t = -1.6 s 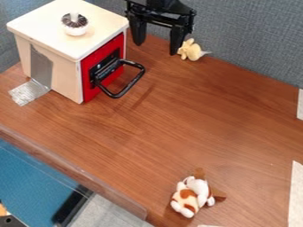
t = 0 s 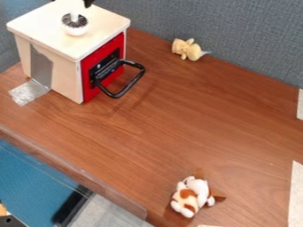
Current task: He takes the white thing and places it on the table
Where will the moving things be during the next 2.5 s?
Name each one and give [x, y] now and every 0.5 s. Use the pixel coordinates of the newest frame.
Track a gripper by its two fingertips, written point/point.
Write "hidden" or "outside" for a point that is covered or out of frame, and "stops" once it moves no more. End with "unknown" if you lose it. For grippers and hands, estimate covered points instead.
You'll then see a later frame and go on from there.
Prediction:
white toy mushroom: [75, 25] [83, 20] [91, 15] [115, 12] [175, 39] [194, 70]
black robot gripper: [53, 0]/[87, 7] [66, 3]/[92, 8] [78, 6]/[96, 9] [106, 7]/[118, 10] [169, 35]/[180, 38] [189, 66]/[200, 70]

